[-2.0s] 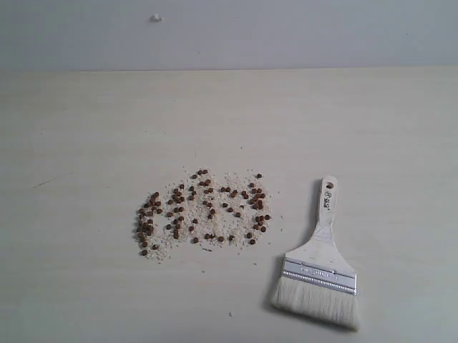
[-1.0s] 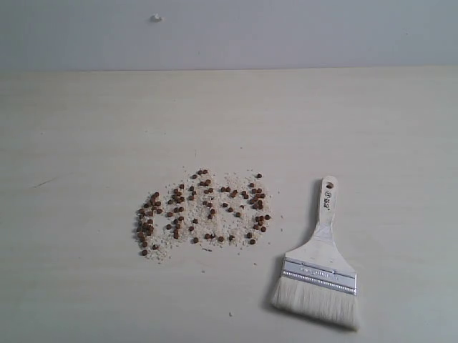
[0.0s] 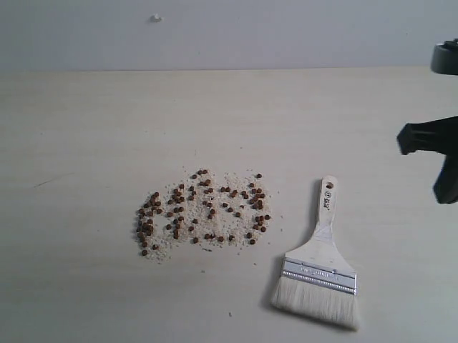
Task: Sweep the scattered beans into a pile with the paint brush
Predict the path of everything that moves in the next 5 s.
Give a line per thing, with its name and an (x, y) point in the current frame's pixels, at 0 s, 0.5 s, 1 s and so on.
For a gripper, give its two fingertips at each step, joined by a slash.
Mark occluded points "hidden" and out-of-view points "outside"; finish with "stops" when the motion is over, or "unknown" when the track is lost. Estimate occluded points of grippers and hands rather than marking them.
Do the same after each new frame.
white paint brush: (319, 263) (319, 263) (319, 263) (319, 263) (319, 263) (320, 262) (321, 257) (320, 235) (320, 194) (329, 138) (346, 114)
robot's right gripper: (437, 195)/(437, 195) (360, 185)/(360, 185) (314, 212)/(336, 220) (319, 207)/(356, 220) (313, 210)/(352, 220) (309, 220)/(345, 229) (314, 219)/(335, 223) (309, 193)/(330, 196) (312, 150)/(334, 152) (323, 97)/(347, 96) (339, 66)/(364, 61)

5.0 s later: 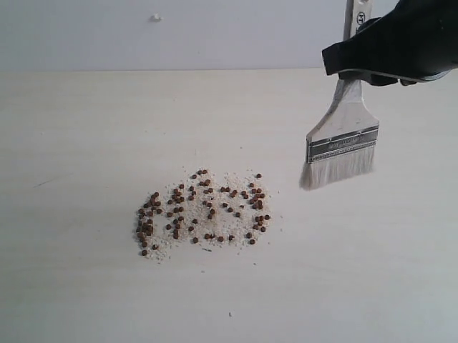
white paint brush: (346, 114) (338, 80) (327, 56) (315, 69) (311, 71) (289, 74) (241, 80) (197, 84) (174, 81) (174, 76) (173, 75)
robot's left gripper: outside outside (41, 39)/(68, 68) (231, 50)/(270, 92) (300, 70)/(339, 104) (317, 89)/(325, 96) (281, 94)/(286, 100) (194, 87)/(196, 93) (185, 90)/(187, 96) (185, 82)/(187, 87) (185, 82)/(187, 87)
robot's right gripper: (339, 66)/(364, 61) (343, 51)/(368, 46) outside (314, 12)/(339, 12) (314, 19)/(340, 18) (316, 26)/(345, 23) outside outside (198, 57)/(233, 5) (164, 26)/outside (197, 15)/outside

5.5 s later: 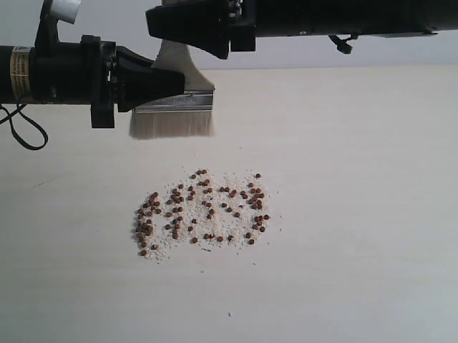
white paint brush: (173, 74) (173, 74) (173, 74) (186, 71) (205, 56) (228, 33) (251, 10) (247, 9) (280, 16) (302, 62) (332, 106)
robot's left gripper: (185, 80)/(187, 85) (185, 80)/(187, 85) (185, 79)/(187, 85) (184, 64)/(192, 94) (174, 64)/(178, 74) (120, 59)/(120, 59) outside outside outside outside outside
robot's right gripper: (148, 19)/outside (148, 24)/(160, 12) (149, 14)/(157, 6) (155, 12)/(158, 10) outside outside outside outside outside outside (293, 40)/(304, 34)

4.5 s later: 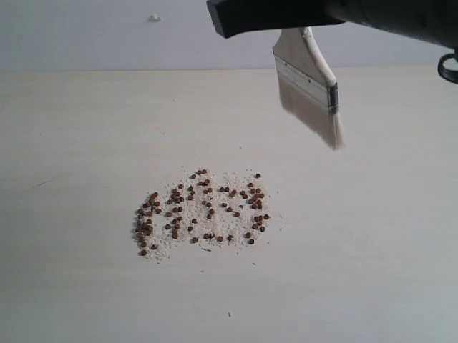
white paint brush: (302, 62) (332, 106) (325, 87) (249, 89) (155, 158) (129, 186) (139, 188) (142, 194) (179, 177) (151, 154) (162, 164)
brown beans and white grains: (202, 213) (202, 213) (202, 213) (202, 213) (202, 213) (202, 213) (202, 213) (205, 212) (215, 209) stops
robot's right gripper: outside (293, 40)/(304, 34) (304, 25)/(316, 17) (288, 3)/(298, 3) (153, 98)/(161, 100) (141, 130)/(150, 132) (153, 139)/(161, 141) (142, 140)/(151, 140) (175, 123)/(183, 123) (157, 105)/(166, 107) (165, 121)/(173, 122)

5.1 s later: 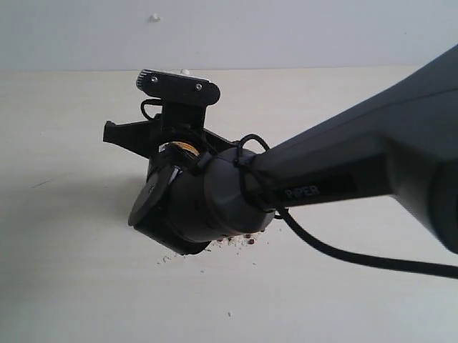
white paint brush: (165, 166) (153, 187) (137, 225) (155, 213) (177, 182) (186, 167) (187, 162) (189, 154) (194, 129) (204, 68) (200, 91)
brown beans and white grains: (216, 209) (218, 209) (218, 209) (219, 208) (222, 206) (224, 205) stops
robot's right gripper: (173, 119)/(182, 120) (145, 107)/(154, 108) (111, 189)/(120, 186) (142, 163)/(151, 159) (170, 132)/(177, 129) (155, 78)/(164, 76) (152, 101)/(160, 103) (203, 113)/(210, 115) (201, 83)/(209, 85) (142, 28)/(149, 20) (141, 88)/(144, 80)

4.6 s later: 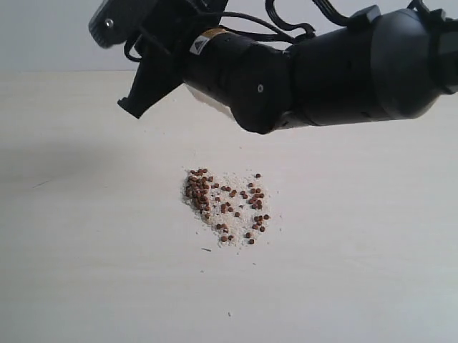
white paint brush: (204, 73) (200, 94) (204, 92) (207, 100) (221, 106) (250, 89) (280, 71) (294, 87) (295, 131) (279, 162) (232, 164)
robot's right gripper: (137, 36)/(143, 28) (144, 88)/(147, 80) (191, 60)/(192, 52) (186, 92)/(186, 86) (185, 106)/(186, 101) (165, 98)/(166, 93) (207, 25)/(212, 22) (317, 51)/(325, 49) (303, 79)/(311, 78) (280, 104)/(288, 103) (218, 113)/(226, 111)

